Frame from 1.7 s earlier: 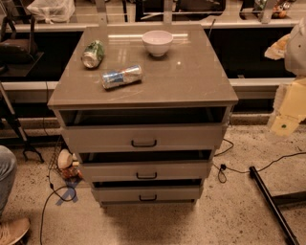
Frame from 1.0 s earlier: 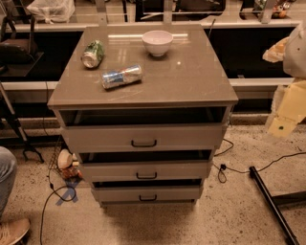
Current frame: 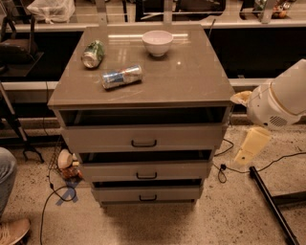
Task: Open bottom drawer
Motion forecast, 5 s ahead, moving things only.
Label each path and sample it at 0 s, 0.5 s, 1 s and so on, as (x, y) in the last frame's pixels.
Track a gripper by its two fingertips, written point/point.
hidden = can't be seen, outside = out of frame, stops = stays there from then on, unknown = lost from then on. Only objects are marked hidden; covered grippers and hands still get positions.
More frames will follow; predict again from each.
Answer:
robot gripper with yellow fingers: (231, 99)/(238, 164) (218, 118)/(224, 180) (205, 138)/(210, 196) (191, 149)/(191, 205) (194, 155)/(194, 209) (193, 167)/(197, 217) (193, 173)/(198, 222) (191, 176)/(197, 224) (186, 178)/(192, 224) (179, 182)/(187, 226) (175, 185)/(183, 227)

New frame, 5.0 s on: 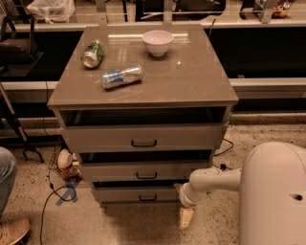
robot gripper with yellow fingers: (175, 185)/(183, 227) (177, 186)/(185, 227) (179, 185)/(186, 225) (180, 183)/(186, 221) (181, 181)/(185, 215) (180, 183)/(182, 207) (180, 185)/(180, 200) (179, 187)/(180, 198) (179, 188)/(180, 199) (179, 189)/(180, 199) (180, 185)/(182, 207)

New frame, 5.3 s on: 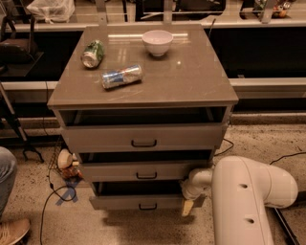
grey drawer with black handle: (147, 196) (147, 196) (147, 196) (147, 198) (147, 200) (147, 202) (147, 201) (147, 200) (147, 196) stops
robot gripper with yellow fingers: (180, 182)/(185, 215) (181, 186)/(185, 218) (182, 189)/(185, 222) (181, 194)/(183, 213) (180, 200)/(182, 212) (181, 204)/(182, 213) (181, 204)/(183, 211) (181, 203)/(184, 219) (180, 190)/(188, 228) stops

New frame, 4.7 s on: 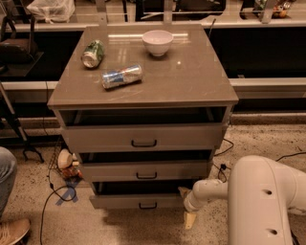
grey drawer with black handle: (147, 195) (147, 195) (147, 195) (147, 197) (147, 200) (147, 203) stops
robot gripper with yellow fingers: (179, 188)/(187, 229) (179, 189)/(186, 228) (179, 190)/(183, 223) (180, 192)/(181, 218) (180, 198)/(182, 218) (181, 203)/(182, 219) (181, 205)/(182, 220) (181, 206)/(182, 221) (182, 206)/(182, 221) (181, 199)/(186, 235) (180, 202)/(185, 236)

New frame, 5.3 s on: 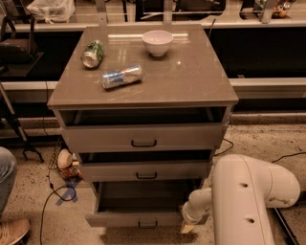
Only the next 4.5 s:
grey drawer with black handle: (147, 204) (147, 208) (147, 211) stops
robot gripper with yellow fingers: (179, 208)/(182, 233) (180, 213)/(181, 229) (180, 219)/(182, 234) (181, 219)/(183, 234) (181, 220)/(183, 234) (182, 220)/(184, 235) (183, 221)/(185, 235) (183, 221)/(185, 236) (185, 216)/(190, 240) (186, 211)/(196, 243)

